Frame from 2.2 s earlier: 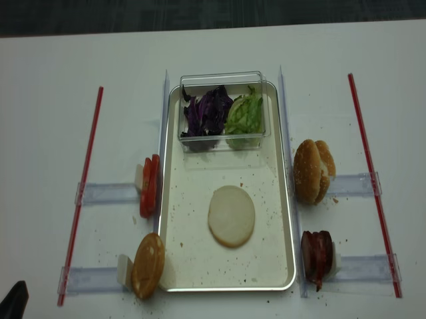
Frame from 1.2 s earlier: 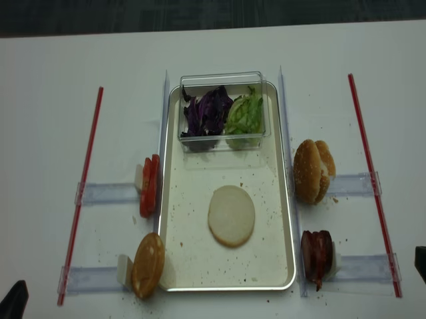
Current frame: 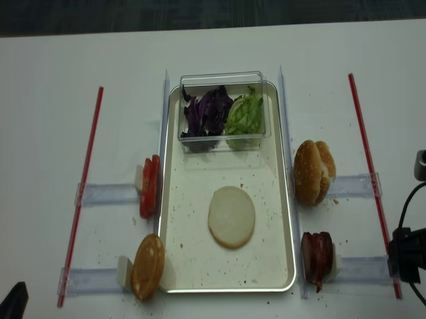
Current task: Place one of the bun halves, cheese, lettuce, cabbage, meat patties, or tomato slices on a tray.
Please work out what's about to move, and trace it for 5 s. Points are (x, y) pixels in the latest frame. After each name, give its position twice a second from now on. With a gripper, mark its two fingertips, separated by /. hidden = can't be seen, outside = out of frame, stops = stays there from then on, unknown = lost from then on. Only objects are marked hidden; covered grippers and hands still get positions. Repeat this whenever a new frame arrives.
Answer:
robot's right gripper: (423, 272)/outside (407, 190)/outside (386, 119)/outside (377, 98)/(424, 98) (358, 90)/(403, 91) (298, 99)/(340, 95) (255, 110)/(296, 102) (231, 115)/(270, 104) (236, 111)/(267, 101) (240, 115)/(266, 106) (240, 115)/(264, 105)

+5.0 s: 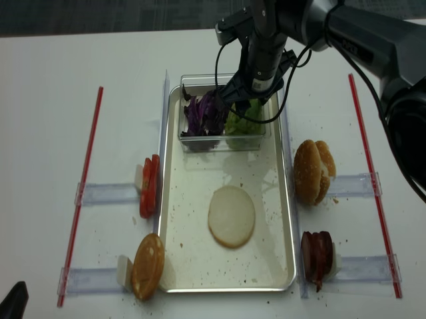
green lettuce leaf: (247, 113) (247, 115) (246, 117) (245, 114) (244, 108) (244, 93) (245, 81) (256, 99) (273, 139) (274, 167) (250, 185)
robot's right gripper: (240, 115)/(264, 105) (242, 115)/(261, 107) (237, 129)/(255, 122) (247, 125)/(252, 123) (243, 100)/(245, 99) (241, 81)/(243, 80) (243, 71)/(245, 70) (243, 77)/(245, 76) (275, 139)/(277, 138) (272, 148)/(275, 146) (222, 176)/(225, 174)

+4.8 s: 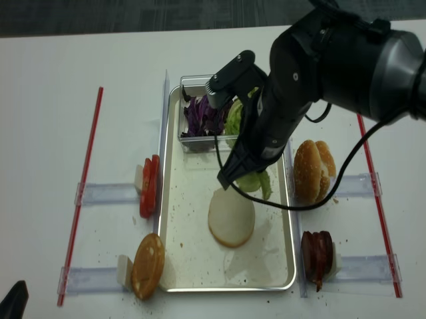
green lettuce leaf: (254, 181) (244, 193) (236, 204) (232, 212) stops
robot's right gripper: (236, 164)/(238, 162) (217, 178)/(219, 177) (212, 181)/(214, 179) (194, 194)/(224, 166) (193, 193)/(226, 164) (205, 179)/(239, 151) (285, 126)/(325, 111) (371, 99)/(419, 96) (386, 106)/outside (385, 174)/outside (400, 217)/outside

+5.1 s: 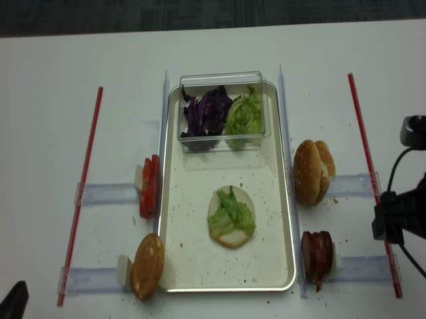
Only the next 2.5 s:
robot's right gripper: (404, 231)/outside outside outside outside stops

